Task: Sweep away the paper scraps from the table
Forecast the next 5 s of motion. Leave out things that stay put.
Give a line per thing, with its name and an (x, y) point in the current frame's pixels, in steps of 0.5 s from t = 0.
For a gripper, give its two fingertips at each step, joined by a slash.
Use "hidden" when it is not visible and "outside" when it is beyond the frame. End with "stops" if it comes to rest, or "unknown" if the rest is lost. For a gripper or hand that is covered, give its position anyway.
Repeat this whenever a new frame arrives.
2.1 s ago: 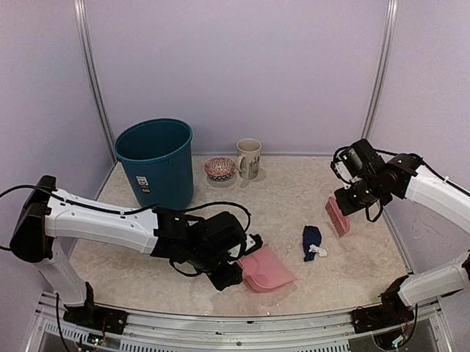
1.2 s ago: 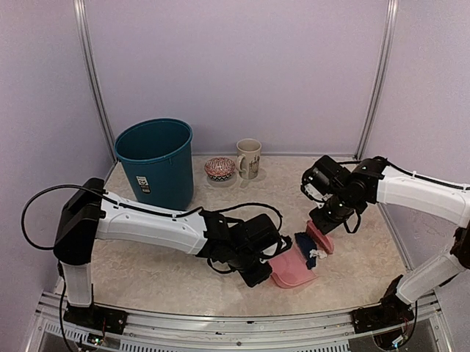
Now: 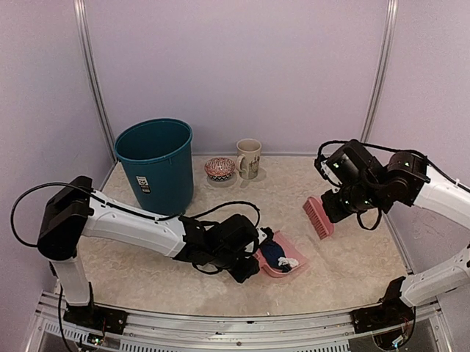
pink dustpan: (278, 255) (276, 216) (231, 146) (189, 124) (171, 121) (163, 111) (158, 103) (181, 112) (210, 150) (240, 190) (263, 221)
pink hand brush: (322, 216) (333, 205) (324, 204) (315, 204) (314, 205) (314, 204) (314, 202) (314, 196) (321, 191) (329, 188) (335, 186)
dark blue scrap: (274, 255) (270, 216) (224, 146) hidden hidden hidden hidden hidden hidden hidden hidden
white paper scrap: (288, 262) (287, 223) (242, 147) hidden hidden hidden hidden hidden hidden hidden hidden
robot's left gripper: (252, 265)/(257, 270) (247, 231)/(253, 236) (205, 155)/(212, 157) (161, 142)/(165, 140) (156, 146)/(157, 141) (155, 140)/(152, 134) (144, 128)/(142, 122) (158, 137)/(159, 133) (185, 174)/(191, 175) (220, 223)/(227, 226) (240, 232)/(247, 236)
robot's right gripper: (326, 205)/(327, 204) (340, 197)/(341, 196) (330, 197)/(331, 196) (322, 197)/(324, 196) (321, 197)/(323, 196) (321, 197)/(322, 197) (323, 195)/(324, 195) (324, 189)/(325, 189) (332, 183)/(333, 183) (342, 182)/(343, 182) (345, 182)/(346, 182)

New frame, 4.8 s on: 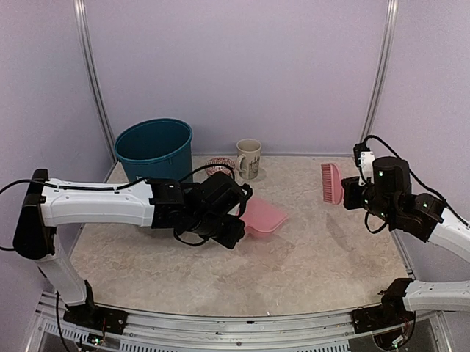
pink dustpan: (260, 218) (269, 225) stops
pink hand brush: (335, 185) (334, 190) (332, 192) (330, 192) (325, 190) (308, 196) (293, 204) (284, 212) (279, 218) (273, 222) (273, 226)
robot's left gripper: (235, 231)/(242, 235) (245, 239)/(252, 242) (249, 238)/(255, 241) (249, 239)/(257, 242) (242, 233)/(264, 241) (229, 201)/(260, 210) (192, 167)/(222, 170) (163, 151)/(190, 153) (160, 162)/(186, 168) (159, 166)/(185, 171) (159, 166)/(185, 172)
robot's right gripper: (344, 181)/(346, 181) (343, 187)/(344, 186) (341, 189)/(342, 188) (341, 190)/(342, 189) (336, 188)/(338, 188) (320, 195)/(321, 194) (300, 208)/(301, 206) (291, 216)/(292, 214) (284, 223)/(285, 221) (276, 232)/(276, 231) (272, 237)/(276, 227)

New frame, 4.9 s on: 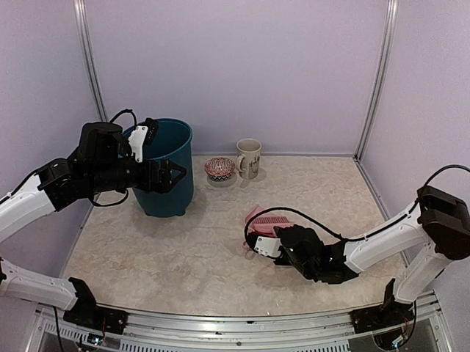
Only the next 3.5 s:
robot's left gripper: (159, 166)/(185, 172) (159, 166)/(185, 172) (146, 155)/(172, 159) (92, 131)/(121, 123) (69, 157)/(97, 143) (73, 197)/(98, 184) (81, 192)/(105, 182) (89, 188)/(113, 182)
robot's right gripper: (272, 238)/(276, 229) (270, 237)/(282, 213) (283, 220)/(302, 197) (305, 200)/(330, 186) (322, 187)/(348, 178) (332, 183)/(359, 178) (341, 194)/(367, 190) (347, 193)/(371, 189)

